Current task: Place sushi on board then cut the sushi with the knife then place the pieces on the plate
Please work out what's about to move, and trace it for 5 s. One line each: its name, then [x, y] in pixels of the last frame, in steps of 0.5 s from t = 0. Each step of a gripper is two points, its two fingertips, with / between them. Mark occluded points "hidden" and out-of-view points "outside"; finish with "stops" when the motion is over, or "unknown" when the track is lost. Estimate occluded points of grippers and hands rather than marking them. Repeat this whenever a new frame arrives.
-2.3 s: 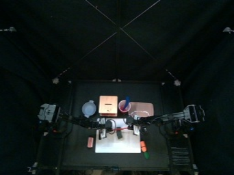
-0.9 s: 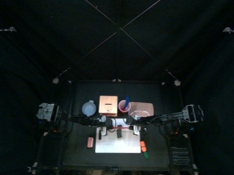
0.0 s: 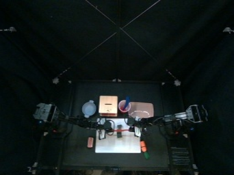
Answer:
red plastic knife: [124, 130] [123, 131] [123, 131] [122, 132] [122, 133] [122, 133] [123, 134] [123, 135] [123, 136] [122, 137] [122, 138]
robot's left gripper: [114, 130]/[113, 134] [114, 131]/[113, 135] [114, 131]/[113, 135] [114, 131]/[113, 135] [113, 133]/[113, 137] [113, 133]/[113, 137] [113, 135]/[113, 139] [113, 136]/[112, 141] stops
robot's right gripper: [128, 130]/[128, 129] [128, 130]/[128, 130] [128, 131]/[128, 130] [128, 131]/[128, 131] [128, 133]/[128, 133] [128, 134]/[128, 133] [127, 134]/[127, 133] [128, 135]/[128, 135] [128, 135]/[128, 135] [128, 136]/[128, 135] [128, 138]/[128, 137]

